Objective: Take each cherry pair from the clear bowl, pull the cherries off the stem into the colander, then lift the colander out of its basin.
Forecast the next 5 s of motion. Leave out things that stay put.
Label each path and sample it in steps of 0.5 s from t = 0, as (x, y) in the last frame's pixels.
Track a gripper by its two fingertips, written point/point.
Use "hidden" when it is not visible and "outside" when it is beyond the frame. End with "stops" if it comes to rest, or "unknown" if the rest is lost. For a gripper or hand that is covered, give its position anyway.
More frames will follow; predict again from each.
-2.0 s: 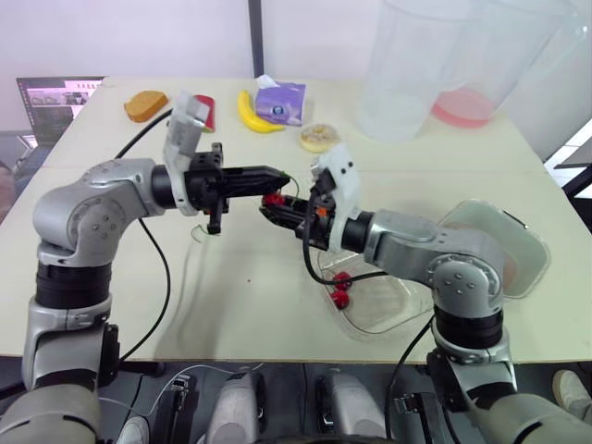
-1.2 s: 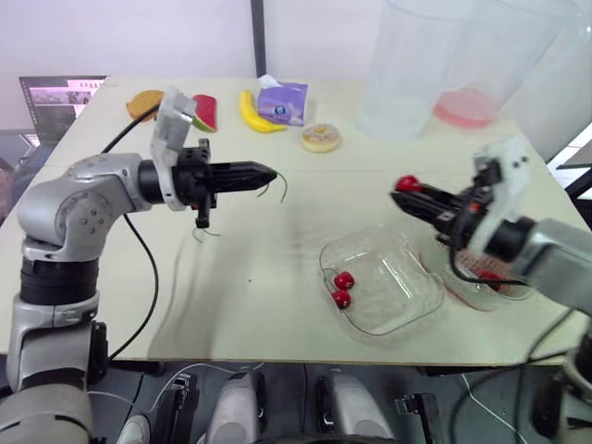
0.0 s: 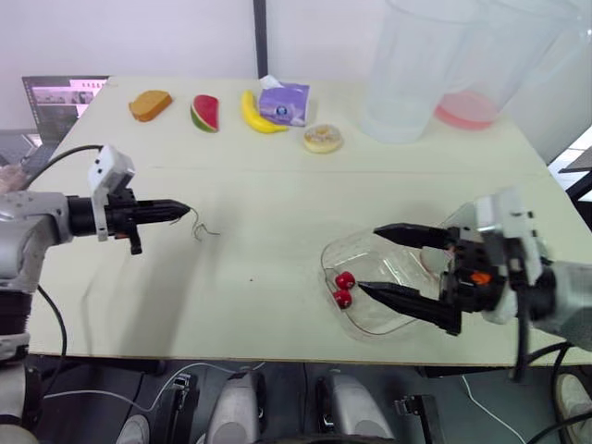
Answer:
red cherry: (342, 280) (342, 280) (342, 280) (342, 280) (344, 280) (353, 276) (367, 268) (365, 241) (345, 207) (332, 195) (329, 194)
red cherry: (339, 299) (339, 299) (339, 299) (339, 299) (342, 300) (349, 300) (356, 291) (347, 263) (323, 230) (306, 214) (305, 215)
green cherry stem: (187, 217) (190, 225) (193, 233) hidden hidden hidden hidden (199, 235) (199, 235) hidden hidden
green cherry stem: (327, 277) (327, 277) (327, 277) (327, 277) (328, 278) (335, 278) (347, 269) (344, 237) (325, 197) (315, 182) (314, 181)
left gripper: (191, 207)/(191, 210) (213, 220)/(210, 243) (235, 232)/(229, 275) (253, 248)/(245, 305) (259, 248)/(251, 305) (260, 248)/(253, 306) (261, 243)/(254, 301) (273, 213)/(270, 263) (295, 176)/(299, 207) (311, 170)/(313, 177) (314, 168)/(314, 171)
right gripper: (373, 231)/(356, 283) (379, 232)/(361, 281) (384, 234)/(365, 278) (371, 248)/(353, 287) (357, 258)/(340, 286) (355, 264)/(342, 282) (361, 261)/(351, 273) (357, 233)/(348, 244) (336, 197)/(326, 207) (324, 185)/(313, 191) (323, 183)/(311, 189)

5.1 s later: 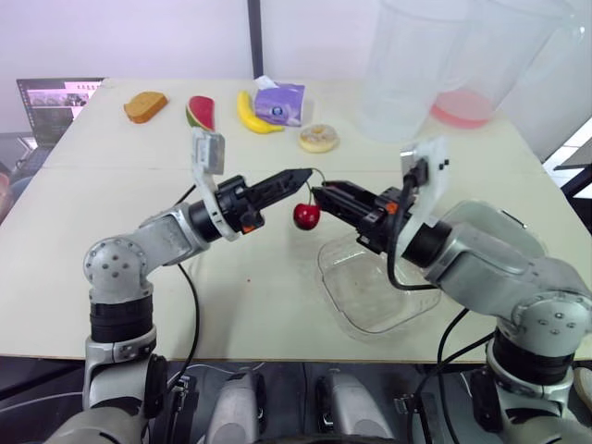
red cherry: (329, 193) (329, 198) (317, 207) (305, 215) (295, 223) (300, 237) (376, 241) (473, 237) (469, 248) (472, 238) hidden
red cherry: (306, 216) (304, 219) (290, 222) (277, 224) (266, 227) (266, 226) (264, 220) (262, 221) (265, 222) (269, 219) (274, 213)
green cherry stem: (314, 181) (314, 184) (306, 191) (297, 197) (291, 203) (292, 202) (290, 197) (288, 197) (291, 197) (294, 195) (298, 192)
left gripper: (312, 169)/(313, 172) (314, 171)/(315, 174) (308, 179)/(308, 182) (302, 188)/(302, 191) (297, 195)/(296, 199) (298, 193)/(297, 197) (295, 186)/(294, 190) (292, 187)/(292, 190) (295, 187)/(295, 190) (299, 184)/(298, 188) (302, 182)/(302, 186)
right gripper: (323, 182)/(311, 189) (323, 186)/(312, 192) (315, 194)/(300, 211) (308, 202)/(289, 229) (300, 211)/(280, 242) (301, 227)/(288, 246) (377, 235)/(363, 248) (487, 228)/(465, 235) (464, 223)/(436, 235) (366, 200)/(336, 225) (287, 203)/(263, 227)

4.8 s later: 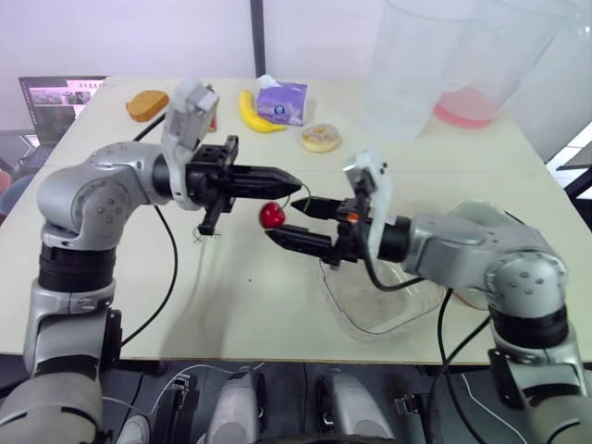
red cherry: hidden hidden hidden hidden (488, 278) (500, 284) hidden hidden hidden hidden (500, 284)
red cherry: hidden hidden hidden (478, 234) (474, 232) hidden hidden hidden (465, 243) stops
red cherry: (272, 216) (278, 210) (287, 217) (325, 234) (495, 252) (464, 260) hidden hidden hidden hidden (457, 257)
green cherry stem: (297, 193) (299, 191) (302, 192) (300, 195) (290, 206) (288, 212) (269, 220) (239, 228) (209, 237) (198, 241) (194, 245)
left gripper: (302, 182)/(302, 186) (302, 181)/(302, 185) (304, 182)/(304, 186) (306, 180)/(306, 184) (297, 192)/(297, 196) (296, 199)/(295, 203) (271, 205)/(275, 214) (232, 210)/(245, 226) (194, 215)/(214, 238) (218, 201)/(228, 240) (231, 226)/(234, 274)
right gripper: (290, 203)/(264, 231) (283, 201)/(261, 220) (289, 209)/(269, 225) (328, 228)/(310, 241) (500, 248)/(477, 254) (484, 213)/(444, 233) (456, 203)/(423, 233) (429, 225)/(404, 263) (403, 246)/(384, 293) (418, 245)/(396, 288) (450, 258)/(424, 297)

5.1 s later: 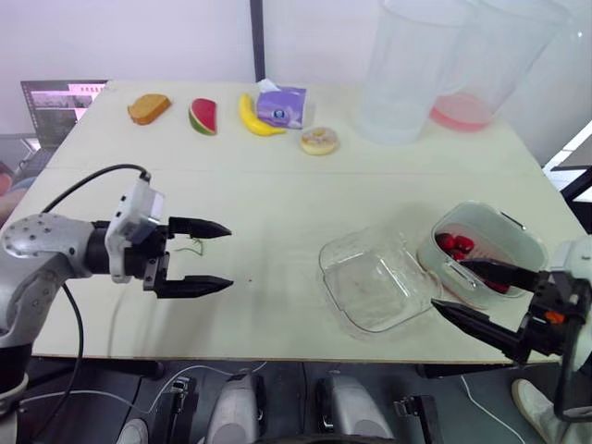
red cherry: (463, 243) (466, 245) (468, 246) (470, 244) (473, 242) (479, 238) (486, 233) (487, 233) (489, 233) (475, 218) (438, 177)
red cherry: (457, 257) (458, 258) (460, 259) (464, 259) (467, 255) (471, 251) (476, 246) (477, 246) (480, 247) (466, 230) (430, 188)
pale green colander: (485, 253) (485, 253) (486, 254) (488, 254) (488, 249) (492, 244) (496, 239) (497, 238) (498, 239) (484, 220) (445, 173)
left gripper: (232, 233)/(234, 282) (258, 244)/(253, 301) (273, 250)/(265, 312) (274, 249)/(268, 311) (274, 250)/(268, 311) (275, 251)/(269, 312) (276, 253)/(269, 314) (277, 249)/(271, 309) (278, 246)/(272, 306) (277, 240)/(273, 299) (277, 226)/(277, 282)
right gripper: (457, 262)/(430, 301) (478, 263)/(445, 291) (485, 264)/(452, 283) (468, 264)/(448, 277) (460, 264)/(450, 271) (463, 263)/(456, 268) (467, 262)/(462, 266) (468, 261)/(462, 266) (470, 262)/(464, 266) (456, 244)/(450, 249) (418, 201)/(413, 206)

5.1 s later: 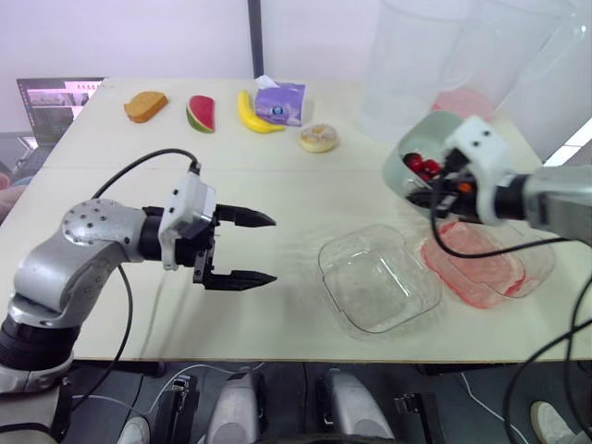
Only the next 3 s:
red cherry: (430, 168) (415, 176) (400, 184) (388, 191) stops
red cherry: (423, 179) (408, 186) (394, 193) (382, 199) stops
pale green colander: (438, 164) (424, 172) (410, 180) (399, 187) stops
left gripper: (277, 223)/(278, 278) (272, 217)/(278, 268) (267, 210)/(279, 257) (260, 206)/(276, 249) (247, 211)/(262, 254) (234, 216)/(247, 259) (223, 219)/(235, 263)
right gripper: (411, 192)/(405, 197) (400, 191)/(392, 200) (390, 190)/(378, 204) (389, 195)/(374, 212) (430, 219)/(406, 241) (470, 244)/(439, 269) (502, 264)/(465, 292)

